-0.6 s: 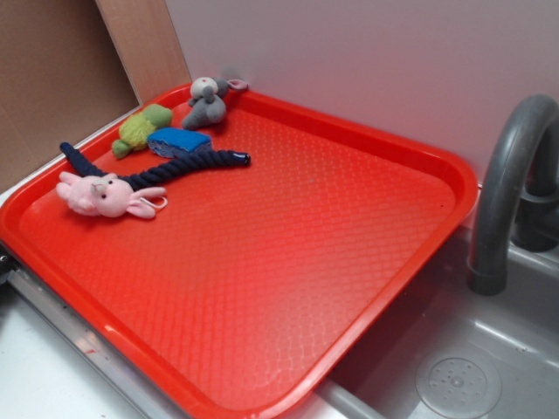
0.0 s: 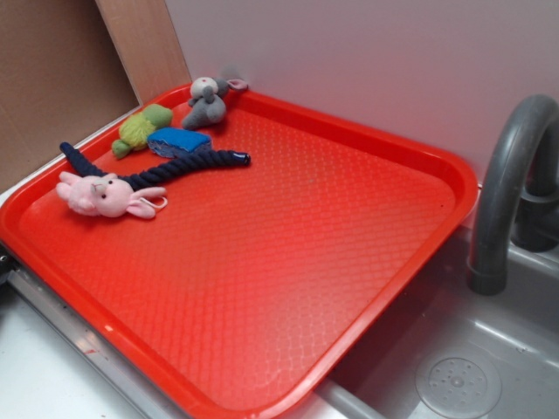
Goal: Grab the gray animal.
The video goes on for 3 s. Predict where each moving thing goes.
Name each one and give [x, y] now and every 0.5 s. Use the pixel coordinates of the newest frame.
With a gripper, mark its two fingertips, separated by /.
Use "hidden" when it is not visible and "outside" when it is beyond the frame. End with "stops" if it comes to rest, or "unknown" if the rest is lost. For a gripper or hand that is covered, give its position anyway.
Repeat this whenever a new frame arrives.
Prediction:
gray plush animal: [208, 102] [208, 102] [208, 102] [208, 102] [209, 101] [144, 61] [105, 37]
green plush turtle: [141, 129] [141, 129] [141, 129] [137, 131] [131, 134] stops
robot gripper: outside outside [100, 63]/[152, 58] [147, 87]/[192, 83] [183, 107]/[218, 107] [122, 60]/[160, 64] [86, 31]/[125, 38]

